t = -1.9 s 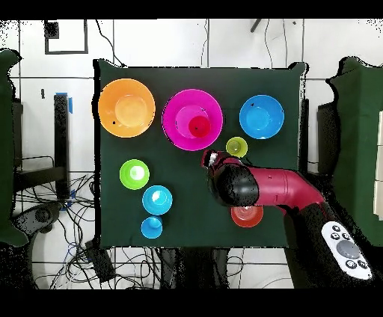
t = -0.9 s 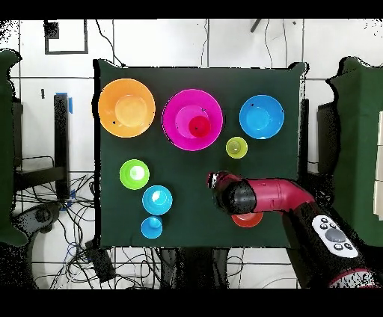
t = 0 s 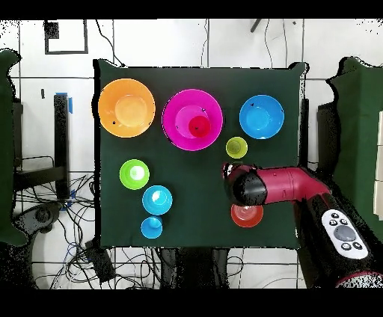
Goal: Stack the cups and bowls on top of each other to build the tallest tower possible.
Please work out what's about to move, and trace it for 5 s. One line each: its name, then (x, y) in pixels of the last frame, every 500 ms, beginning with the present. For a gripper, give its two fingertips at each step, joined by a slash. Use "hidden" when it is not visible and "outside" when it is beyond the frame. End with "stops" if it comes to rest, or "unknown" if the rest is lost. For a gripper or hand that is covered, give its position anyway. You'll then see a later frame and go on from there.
small yellow cup: (236, 147) (236, 147) (236, 147) (236, 147) (236, 147) (238, 150) (239, 152) (235, 152) (232, 156) (231, 152) (227, 147)
robot gripper: (227, 174)/(238, 164) (231, 161)/(241, 151) (231, 153)/(241, 143) (231, 153)/(241, 143) (232, 158)/(243, 147) (235, 161)/(245, 150) (238, 160)/(247, 148) (237, 161)/(243, 147) (235, 164)/(238, 149) (234, 160)/(237, 145) (230, 155)/(233, 139)

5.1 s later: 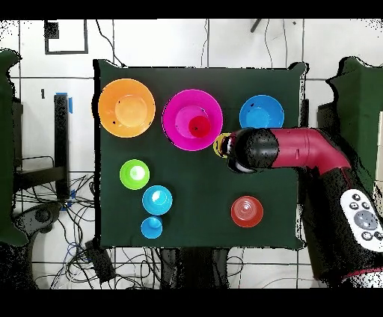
small yellow cup: (226, 145) (198, 138) hidden hidden hidden hidden hidden hidden hidden hidden (186, 133)
small red cup: (199, 126) (199, 126) hidden hidden hidden (199, 129) (200, 124) (200, 124) (200, 123) (204, 118) (199, 118)
robot gripper: (229, 154)/(232, 138) (202, 147)/(205, 131) (171, 147)/(172, 131) (162, 150)/(163, 135) (168, 149)/(169, 133) (176, 148)/(178, 132) (178, 145)/(180, 130) (178, 144)/(180, 128) (180, 143)/(182, 128) (184, 142)/(186, 127) (185, 141)/(188, 127)

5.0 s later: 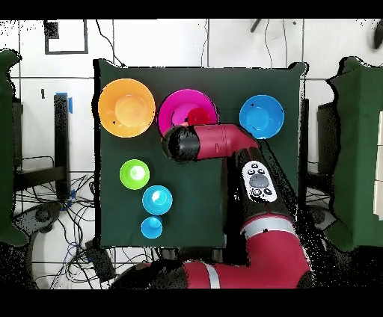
robot gripper: (185, 141)/(188, 127) (185, 141)/(189, 126) (185, 141)/(190, 122) (186, 138)/(190, 118) (187, 135)/(192, 116) (188, 136)/(193, 117) (184, 145)/(189, 126) (175, 163)/(180, 144) (163, 186)/(170, 170) (153, 208)/(164, 195) (149, 226)/(162, 216)

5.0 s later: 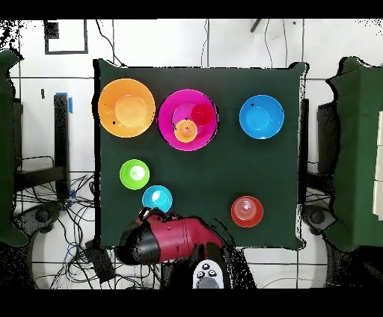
robot gripper: (149, 227)/(162, 218) (147, 230)/(161, 221) (146, 230)/(160, 221) (146, 229)/(160, 221) (139, 233)/(154, 225) (138, 230)/(153, 223) (140, 228)/(154, 221) (145, 226)/(159, 217) (149, 222)/(162, 212) (144, 225)/(158, 216) (141, 228)/(155, 219)

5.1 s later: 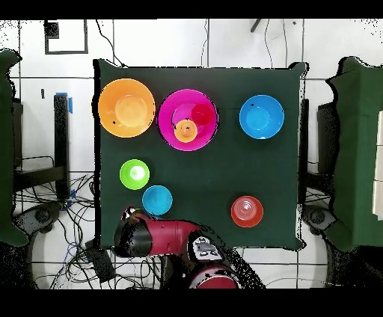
robot gripper: (141, 228)/(154, 219) (141, 234)/(154, 226) (143, 235)/(157, 227) (145, 233)/(158, 225) (143, 233)/(157, 225) (143, 234)/(156, 226) stops

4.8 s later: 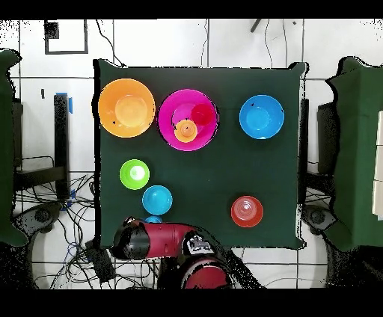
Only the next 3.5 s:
robot gripper: (141, 236)/(155, 227) (141, 237)/(156, 230) (142, 236)/(157, 232) (142, 236)/(157, 232) (144, 236)/(158, 233) (145, 235)/(158, 231) (148, 231)/(161, 226) (149, 233)/(162, 225)

